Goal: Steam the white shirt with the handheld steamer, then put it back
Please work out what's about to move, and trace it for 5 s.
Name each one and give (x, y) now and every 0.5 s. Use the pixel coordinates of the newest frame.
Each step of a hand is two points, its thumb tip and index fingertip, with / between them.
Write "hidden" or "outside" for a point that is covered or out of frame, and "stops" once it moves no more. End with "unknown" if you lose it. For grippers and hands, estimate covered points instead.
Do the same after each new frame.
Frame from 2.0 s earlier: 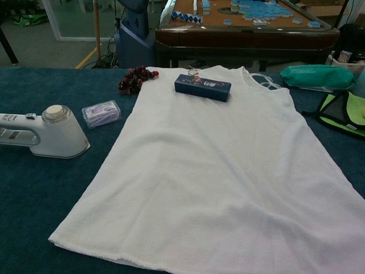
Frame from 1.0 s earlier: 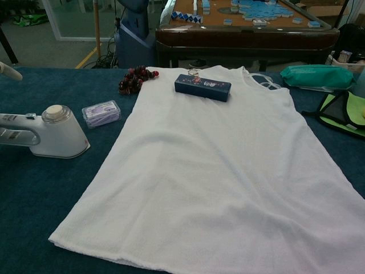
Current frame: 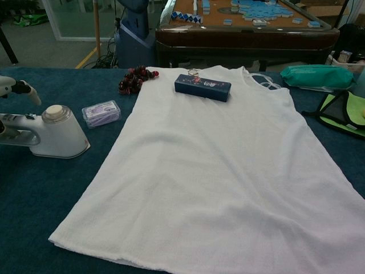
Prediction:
white handheld steamer: (42, 131) (42, 131) (43, 131) (54, 127) (55, 127) (58, 126) (68, 111) (88, 107) (117, 120) (137, 139) (141, 141)
left robot hand: (19, 134)/(40, 104) (21, 136)/(37, 116) (21, 134)/(35, 117) (31, 132)/(43, 119) (47, 130)/(43, 114) (54, 125)/(48, 107) (62, 115)/(55, 97) (81, 112)/(73, 94) (109, 121)/(103, 102) (132, 137)/(127, 117) (137, 140)/(131, 121)
right robot hand: outside outside outside outside outside outside outside outside (364, 220)/(313, 160) (357, 238)/(300, 176) (356, 245)/(298, 183)

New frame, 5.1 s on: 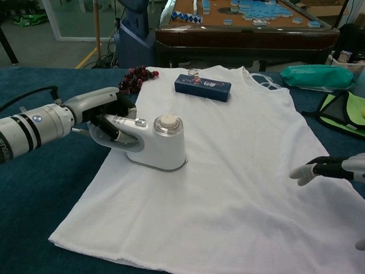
white handheld steamer: (141, 141) (160, 147) (167, 150) (143, 146) (158, 149) (167, 145) (159, 132) (157, 121) (156, 135) (157, 156) (147, 162)
left robot hand: (137, 140)/(131, 121) (155, 148)/(150, 127) (161, 150)/(157, 128) (137, 146)/(132, 126) (152, 149)/(147, 129) (161, 144)/(155, 124) (154, 130)/(147, 111) (152, 119)/(145, 101) (151, 133)/(144, 114) (150, 153)/(145, 131) (139, 159)/(135, 136)
right robot hand: (356, 246)/(298, 184) (358, 256)/(298, 191) (352, 259)/(288, 188) (359, 269)/(293, 197) (362, 272)/(295, 199) (364, 273)/(296, 199) (364, 273)/(295, 198) (364, 272)/(296, 198) (364, 273)/(296, 200) (364, 273)/(298, 203) (364, 265)/(303, 194)

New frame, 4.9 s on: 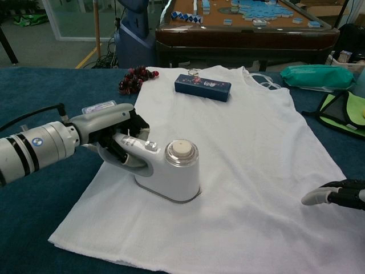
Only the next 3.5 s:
white handheld steamer: (153, 167) (121, 140) (83, 120) (63, 127) (59, 136) stops
left robot hand: (145, 164)/(142, 141) (113, 139)/(108, 116) (75, 123)/(67, 101) (57, 128)/(49, 109) (50, 136)/(59, 110) (39, 140)/(62, 100) (18, 129)/(35, 81) (0, 108)/(2, 56)
right robot hand: (364, 273)/(302, 202) (364, 227)/(309, 160) (364, 155)/(326, 94) (364, 126)/(340, 67) (364, 127)/(345, 68) (364, 126)/(352, 65) (364, 123)/(362, 60) outside

